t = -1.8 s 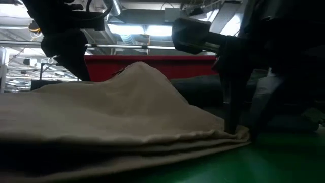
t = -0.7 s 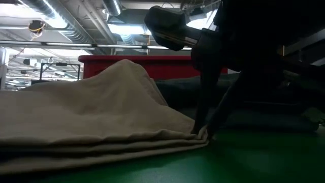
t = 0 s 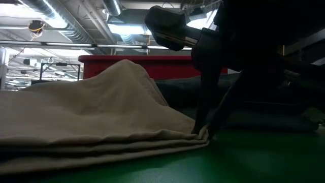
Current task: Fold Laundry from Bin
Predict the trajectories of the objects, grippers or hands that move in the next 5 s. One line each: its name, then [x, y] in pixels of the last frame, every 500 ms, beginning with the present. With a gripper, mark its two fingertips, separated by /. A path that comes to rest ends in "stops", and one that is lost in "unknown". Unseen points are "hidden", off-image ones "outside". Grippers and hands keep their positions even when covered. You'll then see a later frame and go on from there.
khaki trousers: [92, 120] [92, 120] [96, 116] [95, 125] [84, 99] [85, 103] [86, 107] [85, 100] [84, 94] [85, 98] [88, 109]
right gripper: [196, 134]/[209, 139] [196, 134]/[210, 139] [196, 134]/[210, 139] [202, 127]/[217, 135] [199, 43]/[212, 56] [199, 42]/[212, 55] [199, 42]/[212, 55] [199, 40]/[212, 52] [198, 37]/[211, 49] [193, 35]/[206, 47] [185, 32]/[197, 45]

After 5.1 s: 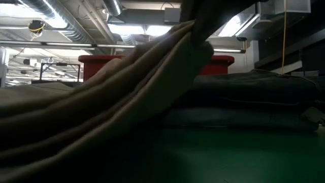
khaki trousers: [89, 111] [88, 109] [86, 108] [85, 107] [89, 64] [73, 65] [63, 67] [71, 72] [65, 82] [63, 84] [62, 85]
right gripper: [184, 32]/[196, 45] [175, 28]/[187, 41] [167, 24]/[178, 37] [160, 21]/[172, 35] outside outside outside outside [101, 41]/[106, 45] [101, 55]/[108, 60] [102, 59]/[111, 64]

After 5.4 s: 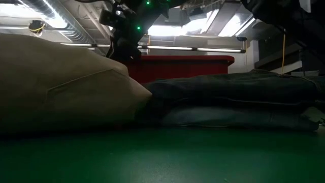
khaki trousers: [62, 87] [62, 87] [62, 87] [65, 98] [68, 105] [66, 103] [65, 101] [68, 104] [74, 106] [80, 103] [81, 102]
left gripper: outside outside outside outside outside outside [16, 69]/[3, 71] [17, 74]/[3, 78] [18, 79]/[3, 84] outside outside
right gripper: [103, 64]/[116, 69] [95, 56]/[106, 61] [86, 48]/[97, 54] [102, 78]/[118, 82] [108, 82]/[123, 84] [101, 66]/[116, 70] [95, 64]/[110, 70] [111, 91]/[129, 96] [143, 109]/[169, 117] [170, 94]/[201, 109] [156, 72]/[183, 87]

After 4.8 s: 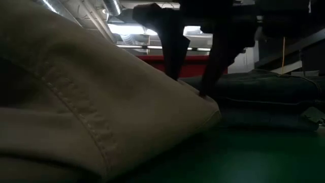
right gripper: [173, 80]/[204, 97] [131, 60]/[153, 72] [88, 41]/[103, 48] [101, 52]/[116, 57] [106, 58]/[122, 63] [108, 61]/[123, 66] [109, 65]/[124, 70] [109, 66]/[124, 71] [108, 66]/[123, 71] [108, 66]/[123, 71] [108, 65]/[126, 70]

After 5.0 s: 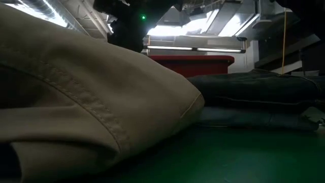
khaki trousers: [79, 98] [77, 99] [75, 105] [76, 116] [83, 113] [86, 110] [85, 110] [79, 100] [74, 100] [75, 102] [76, 104]
folded light blue jeans: [238, 118] [238, 118] [238, 118] [238, 118] [238, 118] [238, 118] [238, 118] [230, 118] stops
right gripper: [108, 65]/[126, 70] outside outside [89, 104]/[119, 114] [124, 90]/[161, 106] [138, 41]/[157, 50] [148, 78]/[166, 88] [124, 97]/[142, 106] [141, 84]/[162, 96] [92, 62]/[113, 72] [43, 39]/[63, 49]

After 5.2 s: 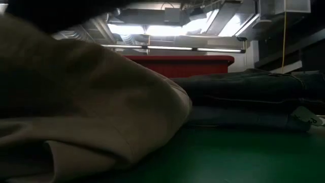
khaki trousers: [76, 104] [82, 120] [82, 121] [82, 120] [80, 119] stops
right gripper: [23, 31]/[43, 40] [59, 95]/[75, 139] [83, 99]/[105, 149] [95, 98]/[123, 146] [108, 97]/[142, 143] [119, 96]/[157, 142] [119, 96]/[156, 142] [115, 95]/[151, 140] [111, 93]/[145, 138] [108, 92]/[141, 137] [107, 91]/[138, 136]

